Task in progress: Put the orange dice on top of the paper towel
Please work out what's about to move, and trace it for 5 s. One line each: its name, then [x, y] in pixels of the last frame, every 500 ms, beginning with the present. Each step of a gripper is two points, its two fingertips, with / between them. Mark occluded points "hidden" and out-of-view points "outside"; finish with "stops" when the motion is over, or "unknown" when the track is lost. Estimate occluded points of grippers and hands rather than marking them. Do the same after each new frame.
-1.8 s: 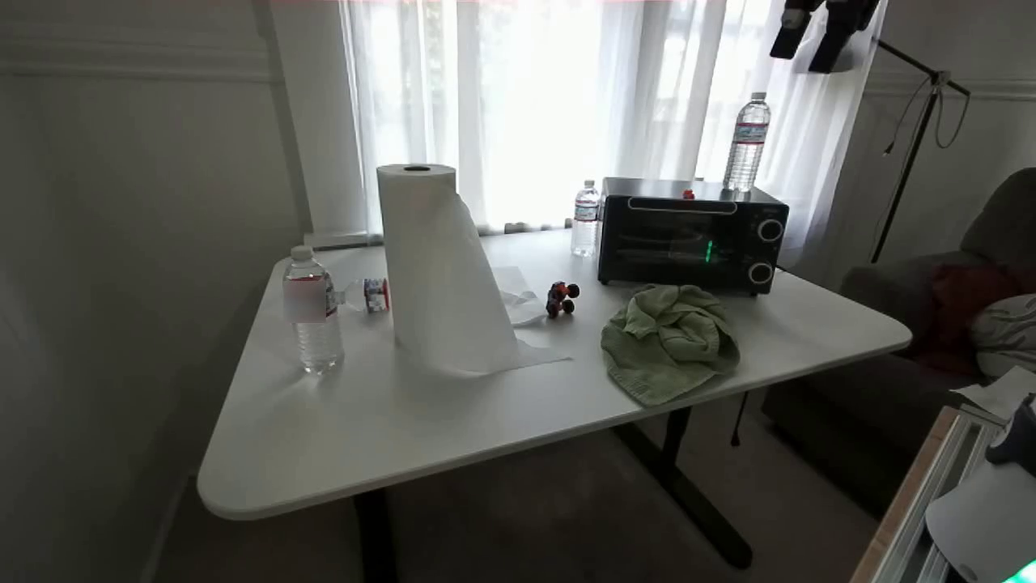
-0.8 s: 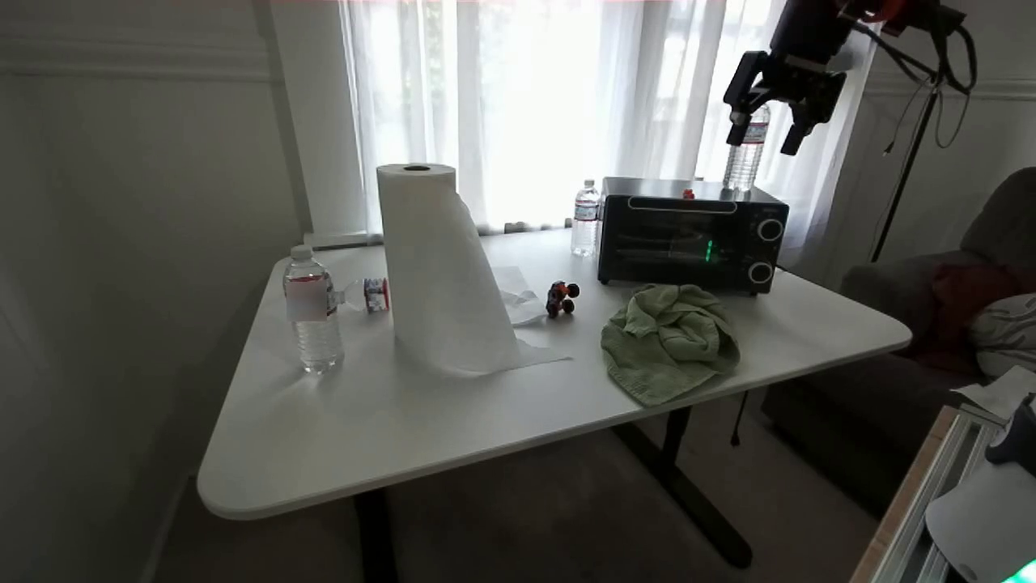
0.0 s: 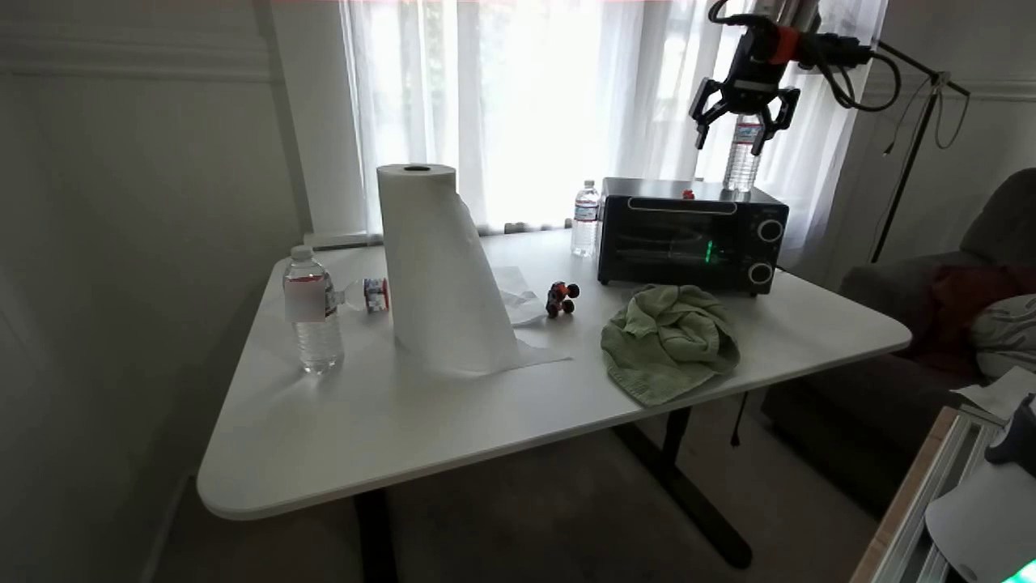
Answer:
gripper: [752, 154]/[701, 149] [747, 160]/[697, 156] [730, 169]/[682, 165] [712, 170]/[667, 167] [700, 182]/[665, 181] [695, 189]/[671, 189] [699, 190]/[674, 190] [694, 189]/[680, 190] [694, 191]/[681, 191] [691, 190]/[683, 190] [690, 180]/[682, 180]

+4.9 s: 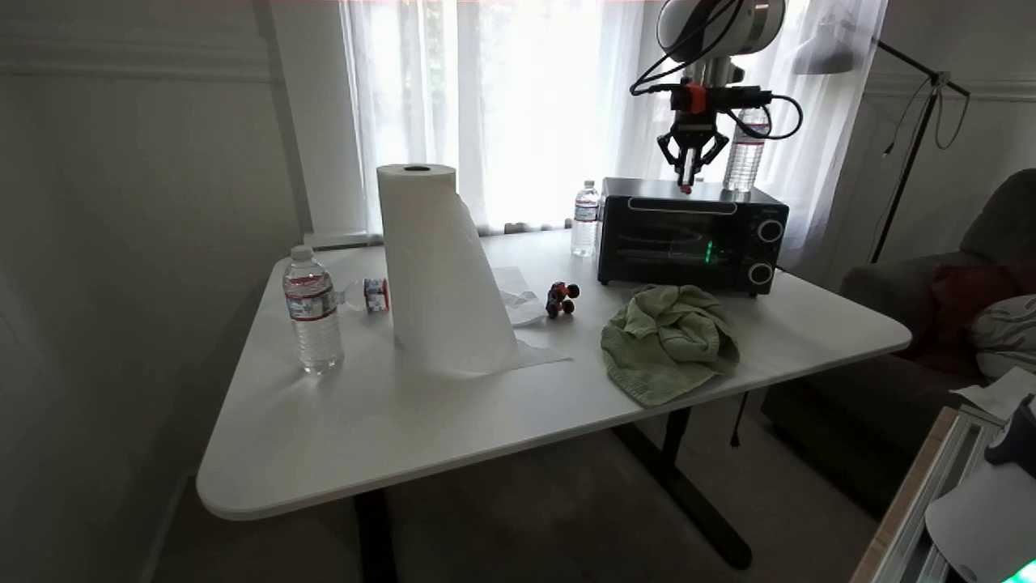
small orange dice: [685, 189] [659, 187] [633, 185] [627, 197] [623, 211] [614, 240] [586, 245] [558, 241] [544, 246] [529, 253] [509, 276]
gripper: [690, 184]/[682, 184] [677, 169]/[669, 169] [633, 178]/[625, 178] [632, 180]/[624, 180] [628, 188]/[620, 188] [611, 233]/[603, 234] [587, 242]/[579, 243] [550, 229]/[542, 229] [536, 242]/[528, 243] [533, 246]/[525, 246] [514, 269]/[506, 269]

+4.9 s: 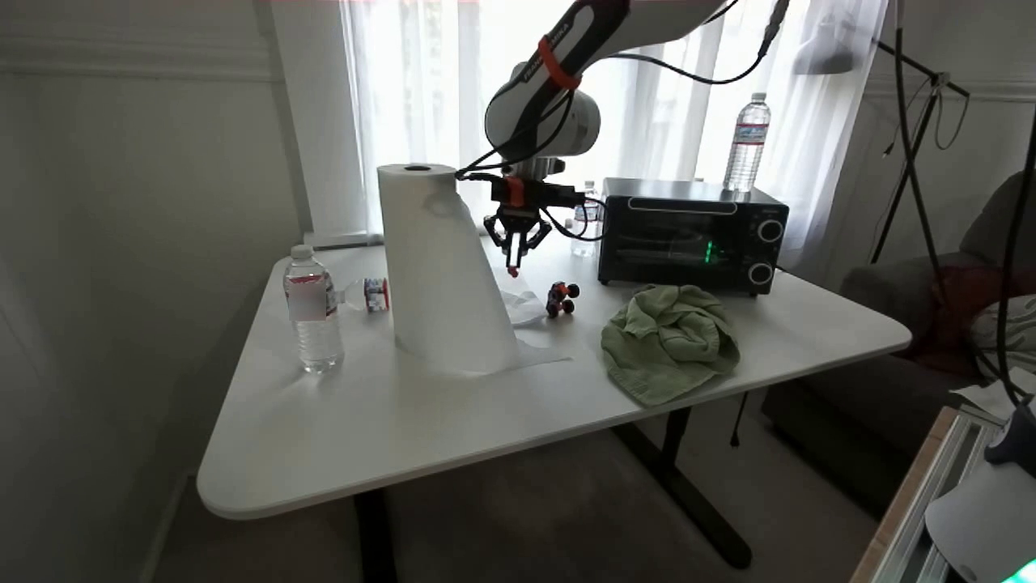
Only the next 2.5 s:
small orange dice: [513, 272] [498, 286] [495, 296] stops
gripper: [518, 265]/[510, 265] [504, 279]/[496, 278] [504, 285]/[489, 283] [538, 253]/[501, 251] [584, 214]/[540, 220] [623, 178]/[580, 188]

